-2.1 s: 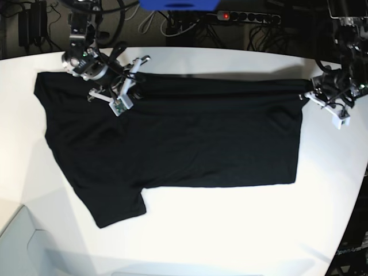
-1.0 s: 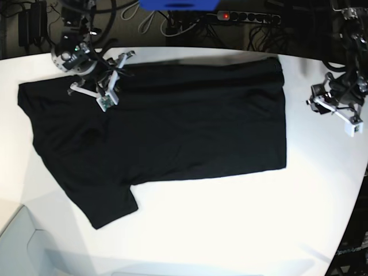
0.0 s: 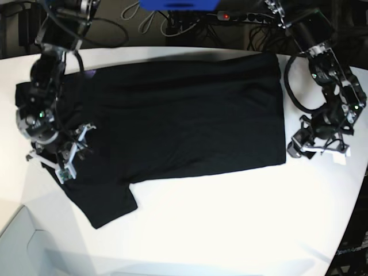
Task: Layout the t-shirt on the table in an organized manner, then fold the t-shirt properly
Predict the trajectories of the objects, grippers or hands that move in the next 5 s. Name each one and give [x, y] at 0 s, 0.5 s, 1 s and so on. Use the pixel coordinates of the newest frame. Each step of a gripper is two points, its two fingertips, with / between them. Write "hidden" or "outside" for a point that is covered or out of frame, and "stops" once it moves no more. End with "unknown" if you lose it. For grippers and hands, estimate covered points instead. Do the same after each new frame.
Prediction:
black t-shirt: [149, 125] [149, 125] [149, 125] [149, 125] [149, 125] [150, 128] [155, 140] [160, 147] [157, 141] [150, 132] [147, 123]
robot's left gripper: [305, 144]/[295, 156] [289, 162]/[276, 172] [292, 164]/[279, 174] [293, 164]/[281, 174] [284, 157]/[272, 167] [279, 161]/[279, 162] [279, 184]/[278, 184] [282, 207]/[282, 208] [276, 197]/[275, 197] [283, 182]/[282, 183] [289, 166]/[289, 166]
robot's right gripper: [83, 151]/[67, 159] [73, 194]/[60, 196] [77, 187]/[63, 187] [64, 190]/[50, 187] [73, 184]/[59, 181] [70, 183]/[62, 181] [72, 182]/[71, 181] [61, 184]/[60, 184] [51, 173]/[50, 172] [42, 166]/[41, 166] [43, 152]/[42, 152]

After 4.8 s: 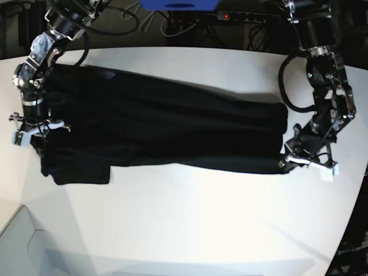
black t-shirt: [147, 127] [147, 118] [147, 111] [145, 108] [144, 108] [141, 106] [139, 103] [142, 103] [152, 112] [161, 121] [163, 123]
robot's left gripper: [285, 170]/[284, 170] [297, 164]/[296, 164] [296, 151]/[296, 151] [296, 131]/[296, 131] [285, 122]/[284, 123] [286, 124]/[285, 125] [286, 126]/[286, 127] [286, 126]/[286, 126] [299, 126]/[299, 126] [299, 125]/[298, 126] [292, 126]/[292, 126]
robot's right gripper: [44, 158]/[43, 158] [44, 143]/[43, 143] [44, 124]/[44, 124] [45, 116]/[44, 116] [44, 114]/[43, 114] [45, 103]/[44, 103] [46, 86]/[45, 86] [52, 93]/[52, 93] [81, 130]/[80, 129] [76, 120]/[59, 120] [80, 170]/[61, 169]

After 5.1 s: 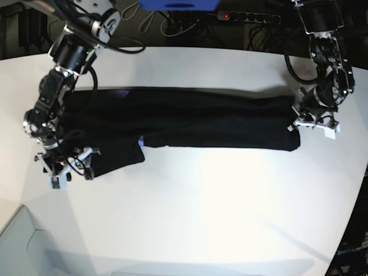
black t-shirt: [163, 123] [163, 123] [163, 123] [165, 121] [165, 119] [165, 119] [165, 120] [164, 121] [164, 121] [168, 123] [173, 125]
robot's left gripper: [292, 126]/[292, 126] [293, 130]/[293, 130] [293, 130]/[292, 130] [292, 130]/[292, 131] [293, 130]/[292, 131] [293, 131]/[292, 131] [298, 128]/[285, 140] [302, 125]/[281, 143] [301, 128]/[275, 139] [294, 132]/[284, 137] [293, 132]/[292, 133]
robot's right gripper: [90, 178]/[71, 179] [98, 178]/[81, 178] [92, 171]/[91, 171] [70, 169]/[69, 169] [45, 139]/[44, 139] [58, 117]/[57, 117] [65, 123]/[64, 123] [65, 122]/[64, 122] [65, 123]/[64, 123] [65, 125]/[64, 125] [78, 130]/[77, 130]

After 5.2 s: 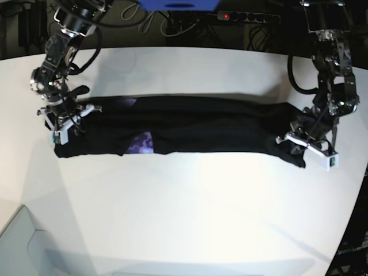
black t-shirt: [175, 126] [161, 127] [146, 127] stops
robot's left gripper: [293, 150]/[291, 151] [230, 141]/[228, 141] [185, 141]/[183, 141] [177, 145]/[175, 144] [168, 144]/[165, 143] [173, 155]/[154, 150] [202, 164]/[184, 163] [154, 138]/[150, 137] [228, 148]/[223, 148] [229, 141]/[224, 141] [232, 141]/[227, 141]
robot's right gripper: [83, 131]/[82, 131] [84, 131]/[83, 131] [84, 131]/[84, 131] [85, 131]/[84, 131] [85, 131]/[84, 131] [85, 131]/[84, 131] [85, 131]/[84, 131] [85, 131]/[84, 131] [86, 132]/[68, 133] [73, 144]/[52, 141] [68, 137]/[49, 134]

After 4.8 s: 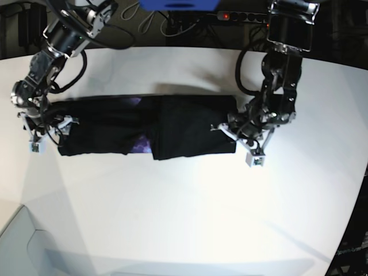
black t-shirt: [144, 126] [145, 126] [144, 122] [160, 130] [174, 136] [180, 138] [180, 138] [184, 139] [191, 137] [199, 134] [203, 133]
robot's left gripper: [232, 141]/[227, 141] [232, 141]/[227, 141] [232, 141]/[228, 141] [231, 141]/[227, 141] [231, 141]/[226, 141] [231, 142]/[227, 143] [262, 130]/[258, 131] [254, 129]/[250, 130] [251, 132]/[247, 133] [248, 131]/[245, 132] [254, 131]/[250, 132]
robot's right gripper: [67, 138]/[47, 135] [72, 136]/[54, 133] [66, 133]/[64, 132] [96, 148]/[93, 149] [166, 171]/[163, 173] [191, 147]/[189, 149] [186, 150]/[184, 151] [186, 161]/[183, 163] [233, 136]/[231, 138] [240, 140]/[238, 142] [251, 131]/[248, 135]

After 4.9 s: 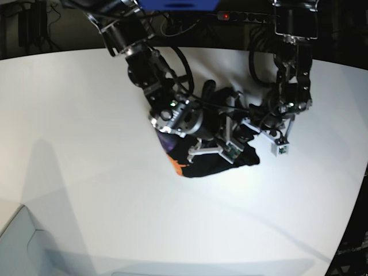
black t-shirt: [204, 133] [202, 133] [200, 133] [199, 133] [199, 133] [199, 133] [200, 130] [204, 119] [206, 111] stops
robot's left gripper: [252, 132]/[248, 132] [253, 132]/[249, 132] [249, 137]/[245, 138] [268, 119]/[265, 120] [270, 119]/[266, 120] [258, 124]/[254, 124] [258, 124]/[254, 125] [259, 124]/[255, 124] [258, 116]/[255, 116] [291, 114]/[288, 115] [295, 113]/[291, 114]
robot's right gripper: [249, 132]/[247, 135] [258, 131]/[250, 142] [233, 155]/[223, 165] [194, 176]/[178, 186] [217, 139]/[201, 154] [216, 125]/[200, 139] [223, 122]/[217, 128] [229, 117]/[227, 119] [241, 99]/[240, 101] [245, 94]/[235, 109] [216, 121]/[204, 137]

